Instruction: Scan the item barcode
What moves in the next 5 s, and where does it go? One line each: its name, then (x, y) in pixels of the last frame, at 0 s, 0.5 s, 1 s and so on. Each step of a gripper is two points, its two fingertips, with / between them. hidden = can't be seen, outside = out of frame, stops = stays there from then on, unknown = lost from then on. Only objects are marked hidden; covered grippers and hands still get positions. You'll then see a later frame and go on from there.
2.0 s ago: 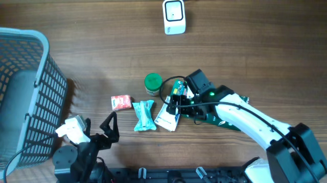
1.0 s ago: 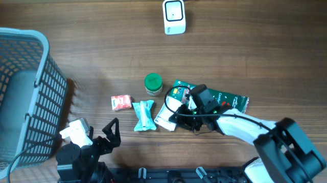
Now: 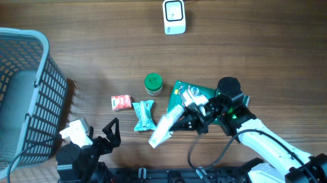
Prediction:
white flat packet: (166, 127) (158, 78) (162, 37) (169, 10) (172, 13) (192, 24) (247, 31) hidden hidden (323, 105) (323, 105)
robot's right gripper: (169, 129)/(169, 128) (162, 93)/(163, 94) (164, 19)/(164, 19) (168, 13)/(168, 14) (167, 16)/(167, 17) (181, 26)/(181, 27) (292, 50)/(292, 51) outside (225, 50)/(242, 64) (165, 71)/(187, 78) (148, 70)/(154, 94)

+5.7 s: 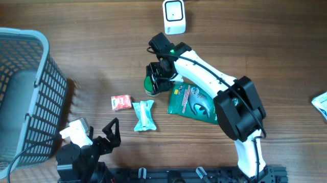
small jar with green lid: (152, 85) (170, 80) (191, 75) (191, 75) (192, 75) (177, 79) (164, 84) (158, 87) hidden hidden (295, 44)
green 3M gloves package: (208, 105) (214, 110) (222, 119) (222, 119) (223, 118) stops
robot's right gripper: (149, 79)/(153, 92) (167, 78)/(181, 83) (176, 67)/(200, 68) (181, 72)/(202, 64) (185, 79)/(198, 73) (175, 77)/(191, 79) (146, 91)/(162, 93) (146, 39)/(165, 38) outside (165, 2)/(181, 3) (227, 11)/(242, 16)

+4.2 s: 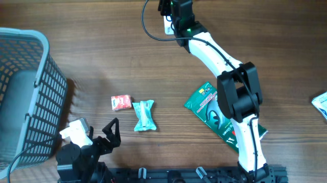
small jar with green lid: hidden hidden (295, 44) (313, 74) (313, 72) stops
green 3M gloves package: (225, 119) (225, 119) (225, 119) (225, 119) (225, 119) (225, 120) (220, 116) (186, 107) (155, 120) (155, 126) (161, 123)
robot's right gripper: outside (173, 8)/(188, 9) (289, 35)/(301, 46) (312, 62)/outside (266, 35)/(285, 52) (197, 104)/(220, 100) (208, 95)/(209, 95) (165, 82)/(166, 82) (139, 103)/(142, 104) (141, 107)/(142, 108) (156, 80)/(163, 91)

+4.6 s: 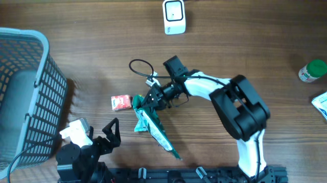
green 3M gloves package: (155, 127) (163, 122) (170, 118) (170, 117) (157, 123) (158, 119) (161, 114) (165, 110) (169, 111) (172, 112) (170, 115)
small teal packet: (144, 116) (144, 116) (144, 116) (144, 116) (135, 118) stops
robot's right gripper: (140, 108)/(142, 110) (162, 76)/(170, 86) (176, 97)/(193, 98) (168, 111)/(183, 110) (167, 123)/(167, 123) (183, 104)/(183, 104) (192, 91)/(192, 91) (152, 118)/(172, 109) (166, 110)/(190, 107) (170, 108)/(193, 106) (169, 109)/(170, 109)

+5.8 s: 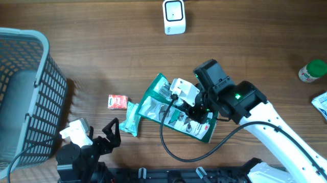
green 3M gloves package: (177, 109) (178, 86) (179, 61) (179, 36) (205, 22) (204, 25) (202, 26) (251, 29) (292, 43) (299, 54) (290, 57)
robot's right gripper: (181, 108)/(181, 107) (174, 72)/(175, 72) (161, 35)/(161, 35) (183, 34)/(183, 34) (215, 2)/(215, 2) (201, 25)/(201, 24) (199, 27)/(199, 27) (233, 15)/(233, 15) (302, 56)/(316, 49) outside/(273, 3) outside

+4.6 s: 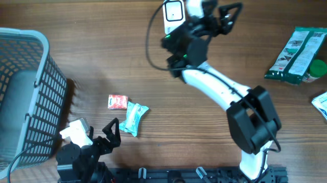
green 3M gloves package: (297, 55) (288, 57) stops
small teal packet: (133, 118) (133, 118) (133, 118) (139, 120) (145, 121) (150, 121) (149, 120) (155, 115) stops
robot's right gripper: (219, 1)/(242, 4) (167, 2)/outside (141, 92)/(160, 100) (118, 119)/(135, 130) (138, 118)/(141, 117) (144, 123)/(168, 116) (147, 118)/(161, 137) (153, 99)/(178, 101) (154, 100)/(174, 109) (156, 104)/(174, 115) (164, 113)/(166, 114)

